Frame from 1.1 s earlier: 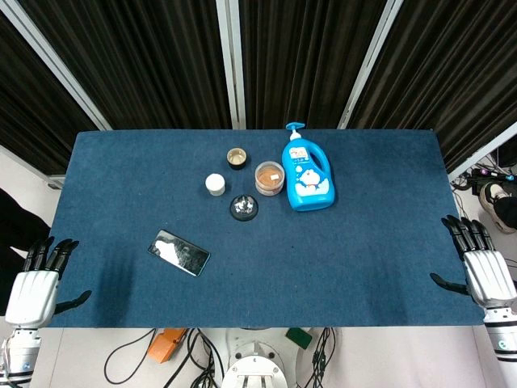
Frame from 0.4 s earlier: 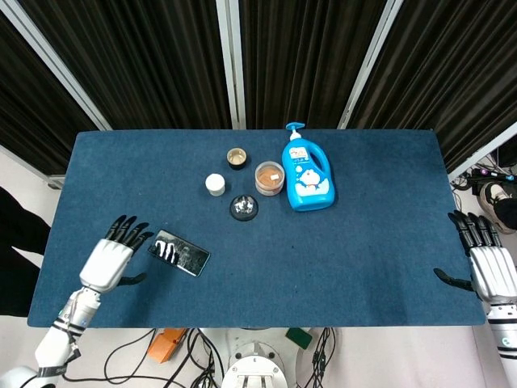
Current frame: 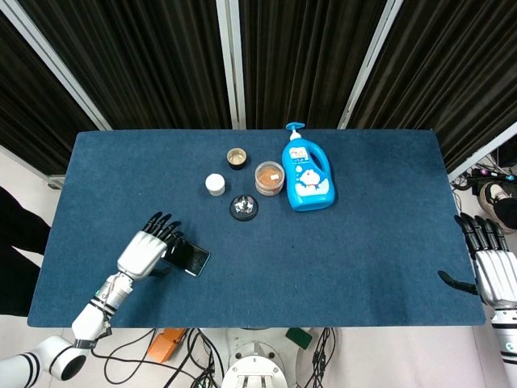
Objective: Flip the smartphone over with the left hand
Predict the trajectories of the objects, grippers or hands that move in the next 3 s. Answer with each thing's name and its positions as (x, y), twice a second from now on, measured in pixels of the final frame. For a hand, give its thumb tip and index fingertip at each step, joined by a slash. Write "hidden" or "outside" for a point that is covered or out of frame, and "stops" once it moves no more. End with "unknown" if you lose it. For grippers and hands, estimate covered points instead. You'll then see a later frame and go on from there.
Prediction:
smartphone: (179, 253) (179, 253) (179, 252) (181, 250) (182, 251) (192, 243) (192, 243)
left robot hand: (170, 271)/(183, 234) (175, 270)/(183, 230) (176, 267)/(185, 230) (177, 261)/(189, 227) (183, 259)/(194, 232) (185, 250)/(197, 226) (147, 243)/(147, 203)

